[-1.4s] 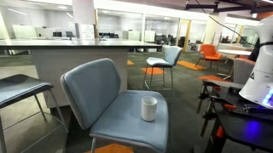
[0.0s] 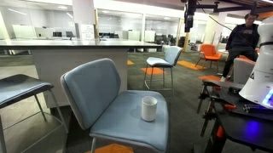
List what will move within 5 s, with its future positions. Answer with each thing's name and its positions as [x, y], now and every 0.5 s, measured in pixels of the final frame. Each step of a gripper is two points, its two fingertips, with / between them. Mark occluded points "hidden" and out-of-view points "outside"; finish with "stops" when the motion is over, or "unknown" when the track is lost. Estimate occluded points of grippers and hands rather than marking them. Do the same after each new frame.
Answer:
green marker: [149, 110] [149, 110] [149, 110] [149, 110] [149, 110] [149, 110] [149, 110] [149, 110] [149, 110] [148, 105] [146, 92]
gripper: [186, 32]/[189, 28] [164, 62]/[161, 63] [160, 77]/[157, 79] [161, 86]/[157, 89] [157, 96]/[152, 99] [153, 101]/[148, 103] [152, 100]/[147, 103] [153, 105]/[148, 107] [151, 106]/[149, 107] [150, 102]/[148, 103] [149, 87]/[146, 87]

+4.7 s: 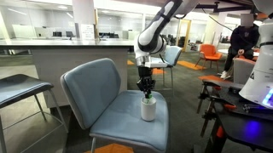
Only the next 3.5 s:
green marker: [147, 103] [145, 89] [141, 86] [141, 90] [137, 92] [133, 97] [130, 105] [129, 107]
gripper: [149, 97]/[147, 98] [148, 83]/[146, 83] [143, 83]/[141, 83] [143, 90]/[141, 91] [139, 92]/[137, 94] [133, 88]/[129, 90] [127, 80]/[117, 84] [119, 68]/[107, 71]

